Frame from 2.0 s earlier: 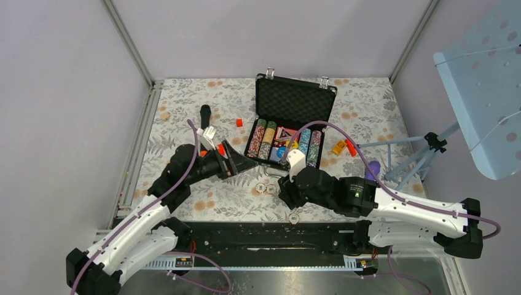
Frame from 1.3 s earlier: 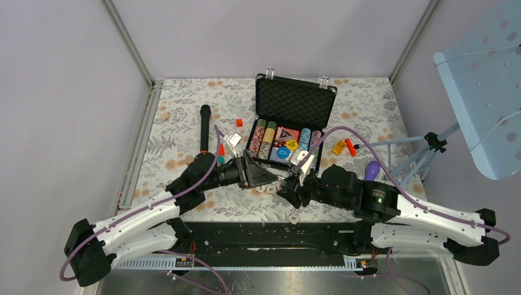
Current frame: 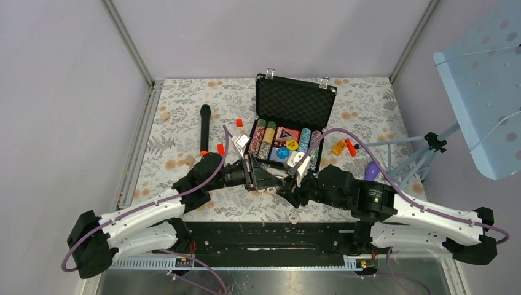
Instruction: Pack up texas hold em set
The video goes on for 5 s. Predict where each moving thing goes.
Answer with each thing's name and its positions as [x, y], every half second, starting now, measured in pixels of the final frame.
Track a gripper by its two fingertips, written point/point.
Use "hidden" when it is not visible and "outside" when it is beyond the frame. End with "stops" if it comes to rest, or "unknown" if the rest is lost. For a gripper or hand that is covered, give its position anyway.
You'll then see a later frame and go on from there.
robot's left gripper: [281, 182]/[282, 181] [279, 172]/[279, 172] [248, 147]/[249, 148] [247, 158]/[247, 159] [249, 154]/[249, 155] [251, 148]/[251, 148] [253, 149]/[253, 150] [253, 151]/[253, 152] [254, 150]/[253, 154] [255, 146]/[253, 151] [245, 124]/[257, 144]
robot's right gripper: [277, 190]/[283, 180] [275, 196]/[288, 174] [286, 196]/[300, 174] [290, 195]/[305, 175] [292, 199]/[307, 179] [295, 201]/[310, 181] [294, 201]/[309, 182] [296, 203]/[310, 183] [296, 203]/[311, 184] [296, 203]/[311, 184] [295, 211]/[315, 201]

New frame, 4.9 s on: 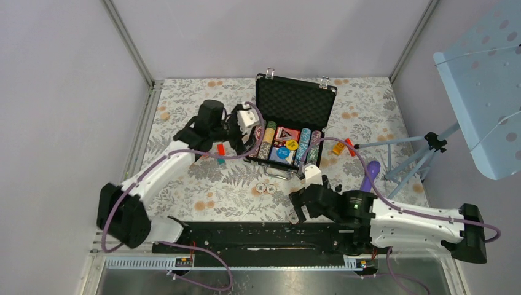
robot's left gripper: [249, 125]/[258, 146] [220, 130]/[242, 137] [217, 133]/[239, 139] [217, 134]/[239, 139] [218, 134]/[239, 140] [216, 135]/[238, 140] [218, 136]/[240, 141] [220, 136]/[241, 141] [218, 136]/[239, 139] [212, 135]/[231, 133] [204, 128]/[222, 123]
robot's right gripper: [295, 209]/[315, 197] [291, 221]/[311, 213] [285, 221]/[301, 215] [287, 221]/[300, 215] [289, 220]/[298, 216] [288, 217]/[294, 213] [291, 214]/[302, 209] [292, 218]/[305, 213] [294, 217]/[303, 213] stops

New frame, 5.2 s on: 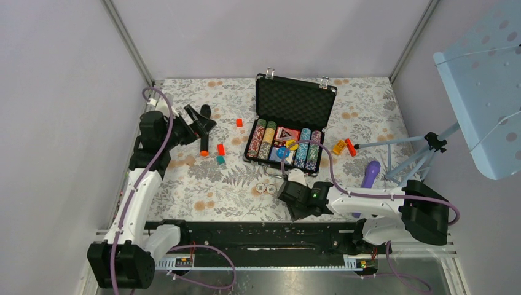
robot's left gripper: [199, 130]/[215, 122] [204, 130]/[218, 123] [204, 130]/[219, 124] [205, 130]/[219, 124] [208, 133]/[222, 126] [222, 142]/[235, 137] stops

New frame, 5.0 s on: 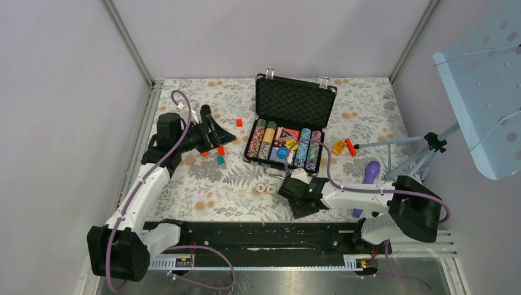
robot's left gripper: [222, 142]/[235, 137] [221, 146]/[236, 139] [228, 150]/[243, 144] stops
robot's right gripper: [297, 215]/[306, 212] [297, 214]/[306, 211] [294, 212]/[303, 209] [283, 202]/[299, 196] [281, 200]/[294, 195] [280, 195]/[293, 190] stops

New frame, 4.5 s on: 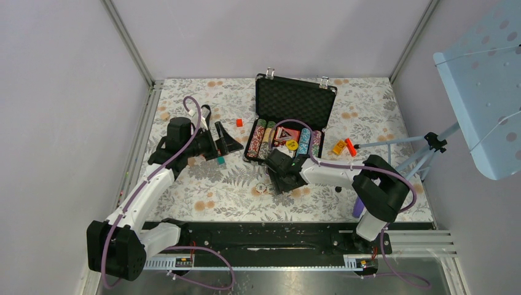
robot's right gripper: [279, 192]/[292, 187] [281, 193]/[293, 189] [282, 194]/[292, 191] [283, 194]/[291, 191] [283, 194]/[291, 190] [286, 195]/[294, 192] [284, 196]/[296, 190] [277, 189]/[292, 184] [275, 184]/[290, 182] stops

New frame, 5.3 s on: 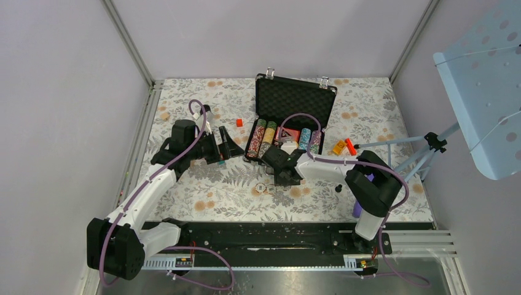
robot's left gripper: [229, 156]/[245, 152] [229, 156]/[245, 152] [229, 156]/[245, 152] [229, 156]/[245, 152] [230, 156]/[245, 152] [239, 162]/[253, 156] [244, 166]/[258, 160] stops
robot's right gripper: [282, 183]/[292, 183] [284, 187]/[293, 186] [282, 194]/[298, 191] [280, 199]/[293, 196] [282, 199]/[291, 197] [282, 198]/[291, 195] stops

